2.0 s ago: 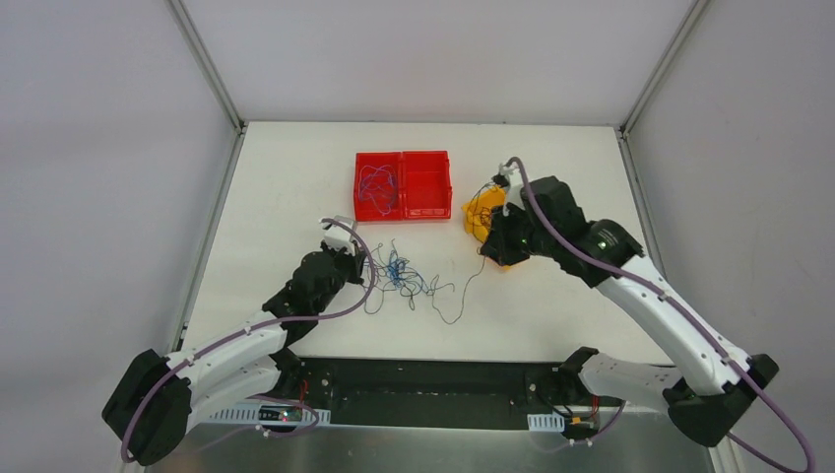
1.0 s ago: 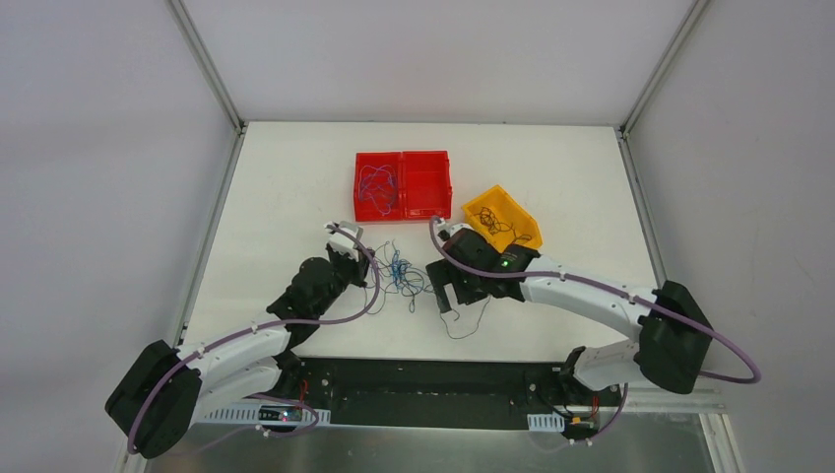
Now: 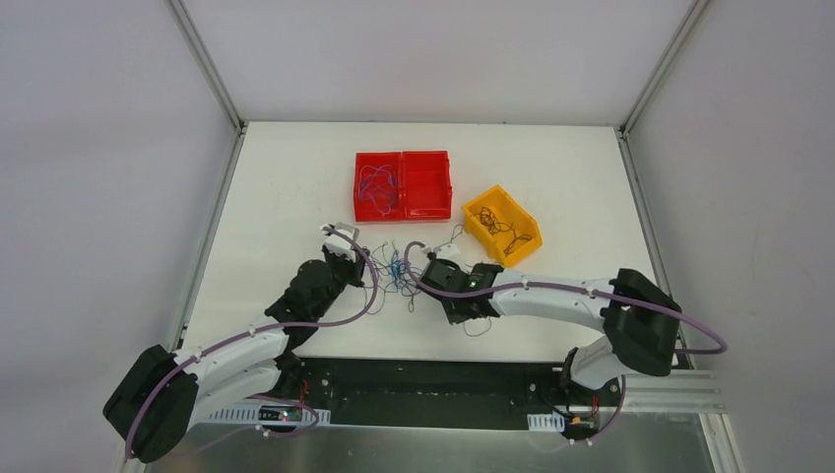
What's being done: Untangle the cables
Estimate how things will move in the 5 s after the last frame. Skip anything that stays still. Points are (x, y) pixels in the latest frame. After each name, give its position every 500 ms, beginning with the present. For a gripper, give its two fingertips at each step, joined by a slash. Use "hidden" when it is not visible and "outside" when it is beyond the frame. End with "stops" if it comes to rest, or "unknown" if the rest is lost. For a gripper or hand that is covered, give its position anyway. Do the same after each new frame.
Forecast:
thin brown cable: (446, 285) (470, 265) (481, 264) (481, 264) (484, 264) (485, 264) (483, 264) (481, 265) (480, 267) (479, 269) (473, 271)
thin blue cable: (398, 270) (396, 264) (400, 265) (401, 265) (414, 263) (407, 264) (388, 265) (378, 266) stops
thin dark purple cable: (391, 280) (381, 274) (378, 273) (378, 277) stops
robot's left gripper: (368, 248)/(368, 248) (342, 245)/(342, 245) (351, 245)/(354, 246) (396, 232)/(417, 251) (436, 239)/(445, 256) (423, 254)/(423, 254) (363, 249)/(363, 249) stops
robot's right gripper: (458, 311)/(458, 311) (528, 278)/(528, 278) (528, 280)/(528, 280) (521, 281)/(521, 281) (518, 277)/(518, 277) (519, 274)/(519, 274) (514, 274)/(514, 274) (493, 268)/(493, 268) (464, 250)/(479, 249) (457, 263)/(490, 257) (463, 274)/(480, 272)

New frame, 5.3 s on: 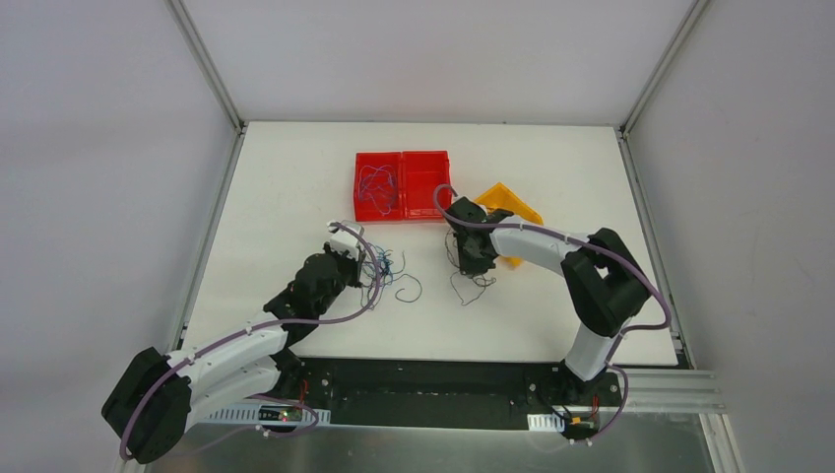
red two-compartment bin: (403, 186) (403, 186) (403, 186) (403, 186) (408, 186) (414, 195) stops
thin brown cable: (470, 273) (456, 237) (435, 186) (426, 162) (435, 178) (441, 197) (443, 204) stops
robot's right gripper: (470, 274)/(470, 274) (452, 234)/(452, 234) (434, 187)/(434, 187) (423, 170)/(423, 170) (434, 190)/(434, 190) (438, 215)/(438, 215) (446, 213)/(451, 213) (438, 191)/(456, 189) (440, 175)/(471, 173) (437, 137)/(465, 139) (433, 155)/(457, 158)

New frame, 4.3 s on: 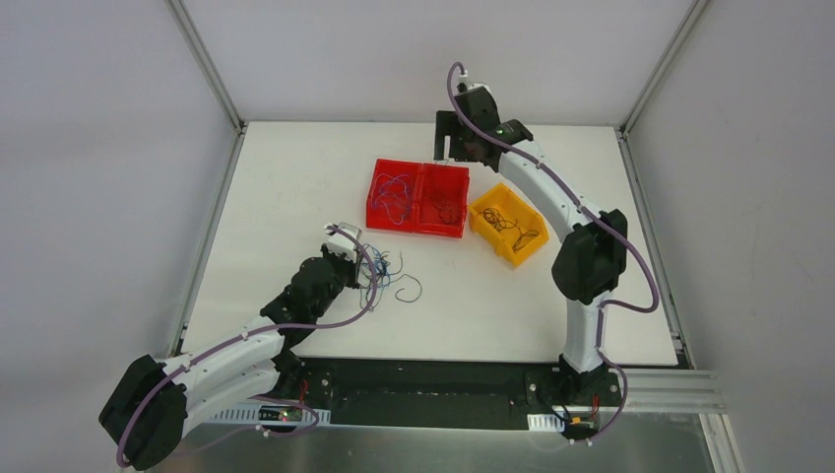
thin brown cable: (380, 270) (380, 270) (380, 270) (380, 270) (380, 270) (380, 270) (380, 270) (382, 271) (396, 274) (424, 281) (433, 291)
thin blue cable: (378, 267) (378, 267) (378, 267) (378, 267) (378, 267) (378, 267) (379, 267) (382, 267) (399, 271) (423, 278) (426, 295)
thin black cable: (391, 281) (391, 281) (391, 281) (391, 281) (391, 281) (391, 281) (391, 281) (392, 281) (398, 285) (423, 291) (428, 296)
thin dark purple cable: (373, 280) (373, 280) (373, 280) (373, 280) (373, 280) (373, 280) (373, 280) (374, 281) (386, 288) (418, 294) (428, 303)
robot's left gripper: (363, 251)/(363, 251) (363, 252)/(363, 252) (363, 251)/(363, 251) (363, 251)/(363, 251) (363, 251)/(363, 251) (363, 251)/(363, 251) (363, 250)/(363, 250) (375, 256)/(375, 256) (410, 254)/(410, 254) (428, 239)/(428, 239) (399, 243)/(418, 258)
robot's right gripper: (440, 152)/(472, 153) (435, 155)/(460, 157) (432, 157)/(454, 160) (431, 174)/(445, 176) (438, 172)/(438, 172) (447, 198)/(447, 198) (441, 177)/(456, 179) (442, 200)/(470, 201) (465, 241)/(493, 241) (475, 246)/(503, 247) (459, 262)/(485, 261)

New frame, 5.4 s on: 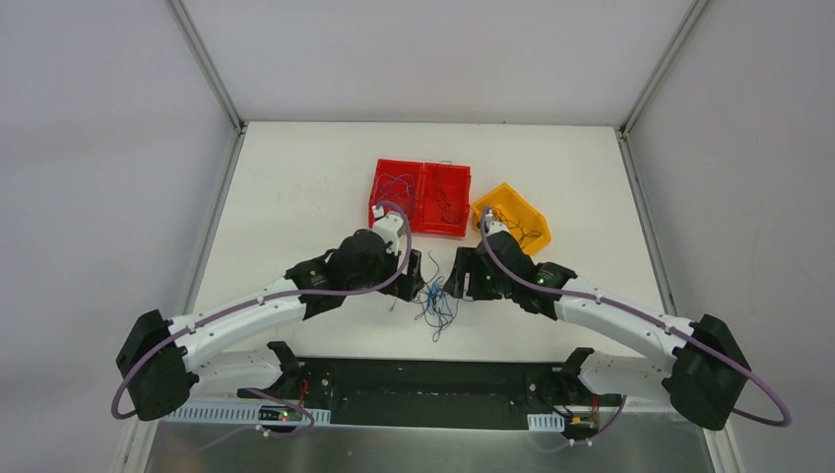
thin brown cable: (440, 293) (440, 293) (441, 293) (443, 291) (454, 283) (470, 276) (509, 260) (499, 260) (486, 261) (478, 261) (477, 261)
thin blue cable: (434, 297) (435, 297) (436, 298) (437, 298) (448, 285) (469, 277) (510, 263) (499, 264) (485, 265) (475, 265) (473, 263)
thin black cable: (427, 298) (427, 298) (426, 298) (420, 296) (415, 290) (425, 289) (448, 274) (451, 278) (453, 283) stops
thin dark purple cable: (437, 307) (437, 307) (437, 307) (437, 305) (440, 293) (456, 286) (494, 264) (489, 268) (482, 274) stops
robot's left gripper: (392, 268)/(424, 282) (395, 274)/(423, 282) (391, 274)/(417, 278) (412, 277)/(412, 277) (390, 274)/(390, 274) (383, 276)/(383, 276) (373, 275)/(373, 275) (367, 276)/(380, 278) (389, 255)/(413, 265) (432, 247)/(448, 263) (462, 264)/(471, 281)
robot's right gripper: (445, 287)/(468, 287) (449, 284)/(467, 286) (434, 274)/(451, 277) (437, 285)/(437, 285) (459, 268)/(459, 268) (486, 259)/(486, 259) (538, 239)/(538, 239) (513, 246)/(513, 246) (490, 242)/(490, 242) (480, 239)/(480, 239) (478, 238)/(478, 238)

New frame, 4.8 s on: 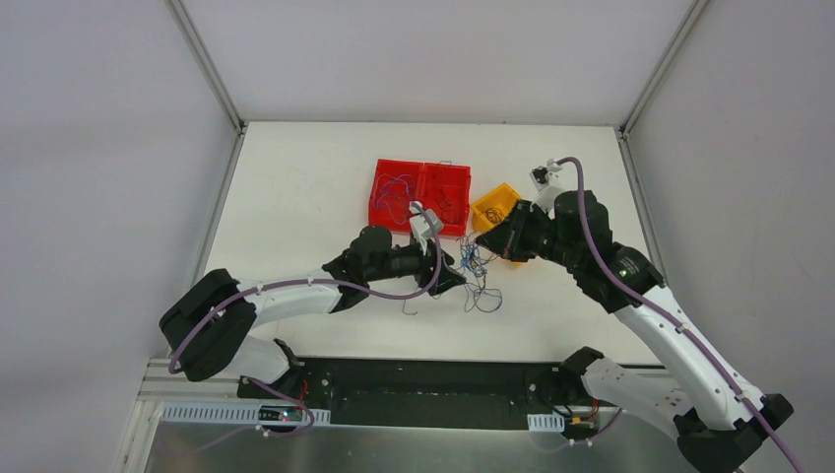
thin brown cable: (478, 261) (476, 261) (469, 263) (461, 265) (461, 266) (495, 262) (530, 258) (513, 259) (478, 206) (467, 153) (456, 159)
thin blue cable: (475, 265) (468, 259) (458, 260) (447, 261) (432, 263) (392, 263) (352, 264) (343, 266) (356, 269) stops
thin black cable: (454, 286) (454, 286) (448, 286) (442, 286) (433, 285) (406, 280) (380, 275) (369, 277) (372, 280) stops
thin dark purple cable: (478, 278) (475, 273) (465, 270) (455, 267) (444, 263) (431, 256) (418, 249) (412, 246) stops
robot's left gripper: (456, 260)/(466, 277) (472, 262)/(472, 262) (440, 266)/(440, 266) (442, 266)/(442, 266) (440, 269)/(440, 269) (414, 249)/(414, 249) (333, 253)/(333, 253) (330, 253)/(330, 253) (346, 260)/(346, 260) (347, 266)/(347, 266) (347, 269)/(347, 269)
robot's right gripper: (478, 238)/(478, 238) (476, 235)/(476, 235) (465, 271)/(491, 274) (451, 278)/(476, 273) (446, 274)/(464, 270) (472, 268)/(472, 268) (548, 257)/(548, 257) (535, 257)/(535, 257) (489, 193)/(489, 193) (473, 143)/(473, 143) (464, 147)/(464, 147)

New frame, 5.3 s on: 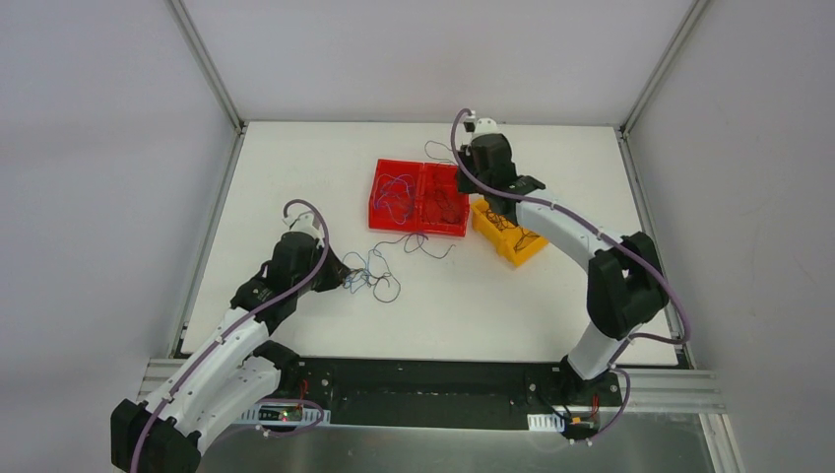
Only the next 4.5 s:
thin brown cable: (449, 180) (448, 204) stops
thin blue cable: (363, 272) (365, 272) (365, 272) (365, 272) (365, 272) (368, 272) (369, 269) (369, 265) (350, 265) (342, 265)
thin black cable: (374, 281) (374, 281) (374, 281) (374, 281) (374, 281) (376, 281) (384, 281) (393, 281) (387, 279) (376, 276)
thin dark purple cable: (411, 246) (411, 246) (411, 246) (411, 246) (411, 246) (411, 246) (411, 247) (411, 248) (421, 256) (453, 252)
robot's left gripper: (350, 269)/(350, 269) (354, 268)/(354, 268) (355, 269)/(355, 269) (355, 269)/(355, 269) (357, 270)/(357, 270) (362, 270)/(362, 270) (377, 258)/(377, 258) (351, 253)/(351, 253) (329, 254)/(329, 254) (323, 253)/(323, 253)
robot's right gripper: (456, 175)/(456, 175) (449, 215)/(449, 215) (446, 224)/(446, 224) (442, 203)/(449, 202) (435, 191)/(457, 190) (433, 201)/(452, 200) (419, 234)/(445, 231) (411, 239)/(434, 240) (425, 241)/(425, 241) (483, 215)/(483, 215)

